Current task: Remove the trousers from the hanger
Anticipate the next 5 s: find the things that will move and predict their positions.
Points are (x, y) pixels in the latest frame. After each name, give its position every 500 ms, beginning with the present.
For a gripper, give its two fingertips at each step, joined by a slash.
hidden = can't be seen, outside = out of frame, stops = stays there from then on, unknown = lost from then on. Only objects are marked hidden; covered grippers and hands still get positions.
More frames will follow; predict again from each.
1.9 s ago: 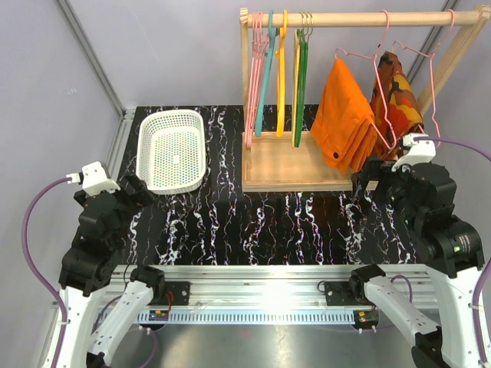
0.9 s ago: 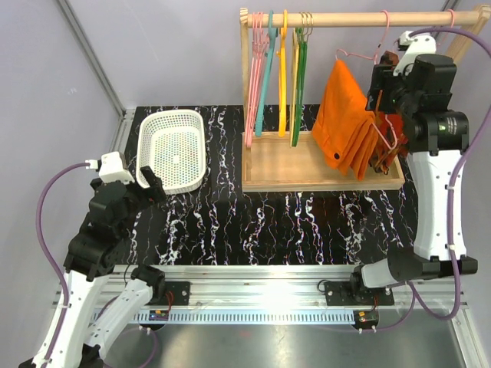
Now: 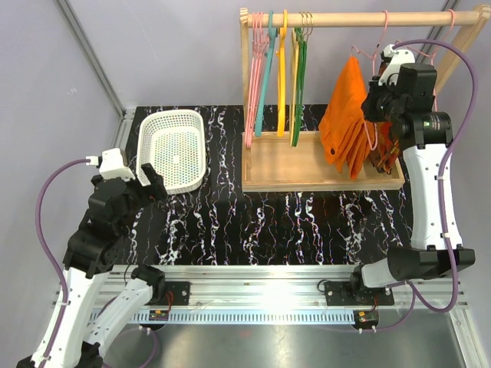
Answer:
orange trousers: (347, 123) (342, 125) (347, 114) (346, 118) (348, 180) (355, 186) (361, 175) (364, 171) (364, 166) (364, 163) (358, 160)
pink hanger: (371, 81) (370, 84) (373, 74) (383, 81) (382, 147) (393, 162) (405, 159) (409, 157) (410, 152) (409, 149) (404, 149)
robot's left gripper: (130, 184)/(161, 177) (130, 180)/(162, 173) (127, 170)/(159, 165) (159, 134)/(190, 139) (244, 157)/(275, 181) (322, 196)/(351, 225) (345, 189)/(375, 219) (356, 186)/(380, 213) (347, 173)/(374, 199) (345, 168)/(376, 194) (358, 175)/(374, 191)
robot's right gripper: (364, 107)/(366, 107) (367, 105)/(367, 105) (369, 96)/(369, 96) (375, 101)/(375, 101) (370, 176)/(370, 176) (374, 189)/(374, 189) (387, 185)/(387, 185) (389, 185)/(389, 185) (389, 181)/(389, 181) (383, 177)/(383, 177) (379, 177)/(379, 177)

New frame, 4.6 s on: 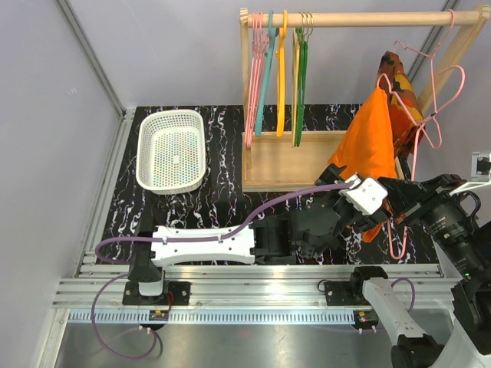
orange trousers: (364, 163) (355, 159) (345, 172) (346, 170) (356, 161) (351, 160) (354, 161) (355, 157) (350, 161) (344, 176) (357, 153)
pink hanger: (408, 149) (403, 149) (392, 153) (387, 149) (397, 147) (399, 151) (400, 152) (403, 150) (396, 148) (383, 157) (391, 168)
robot's left gripper: (347, 168)/(379, 195) (362, 179)/(371, 187) (350, 181)/(357, 188) (335, 169)/(358, 189) (341, 166)/(368, 190) (351, 171)/(373, 194) (345, 174)/(366, 196) (347, 167)/(371, 188) (358, 172)/(364, 176) (350, 173)/(354, 177) (351, 126)/(356, 129)
robot's right gripper: (382, 177)/(382, 177) (379, 177)/(379, 177) (377, 176)/(377, 176) (369, 173)/(369, 173) (374, 173)/(374, 173) (376, 180)/(376, 180) (377, 180)/(377, 180) (377, 179)/(377, 179) (372, 176)/(372, 176) (365, 183)/(365, 183) (371, 191)/(371, 191)

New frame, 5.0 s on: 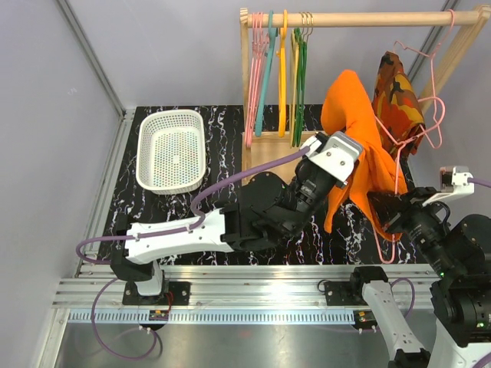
orange trousers: (358, 152) (356, 120) (361, 122) (350, 117) (326, 111) (237, 91) (194, 94) (167, 118) (155, 134) (183, 149) (182, 148)
pink hanger: (391, 169) (393, 170) (416, 166) (417, 171) (414, 175) (407, 170) (396, 165) (386, 162) (382, 162) stops
robot's left gripper: (352, 125)/(357, 128) (352, 97)/(357, 100) (330, 88)/(336, 90) (321, 74)/(326, 76) (296, 52)/(301, 54) (202, 8)/(208, 10) (161, 22)/(167, 22) (127, 69)/(131, 68) (129, 84)/(132, 85) (176, 119)/(178, 120) (175, 124)/(178, 125)
robot's right gripper: (372, 192)/(372, 192) (372, 196)/(372, 196) (386, 198)/(386, 198) (390, 201)/(390, 201) (387, 204)/(387, 204) (383, 194)/(383, 194) (379, 190)/(379, 190) (370, 190)/(370, 190) (366, 192)/(366, 192) stops

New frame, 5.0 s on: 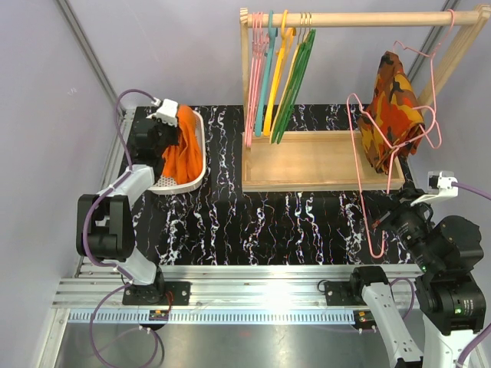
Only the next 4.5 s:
pink hanger: (381, 159) (381, 156) (379, 149) (372, 121) (372, 82) (364, 74) (363, 75) (360, 79) (360, 77) (364, 79)
robot's left gripper: (176, 123)/(179, 124) (180, 140)/(183, 138) (171, 150)/(179, 145) (159, 153)/(175, 142) (168, 144)/(180, 135) (128, 143)/(154, 132) (127, 162)/(159, 157) (121, 183)/(153, 178) (118, 192)/(150, 187) (118, 192)/(150, 187)
robot's right gripper: (365, 191)/(365, 191) (365, 189)/(365, 189) (365, 181)/(365, 181) (358, 144)/(358, 144) (363, 109)/(363, 109) (356, 98)/(356, 98) (349, 115)/(380, 119) (361, 172)/(394, 174) (363, 193)/(395, 197) (359, 187)/(392, 190)

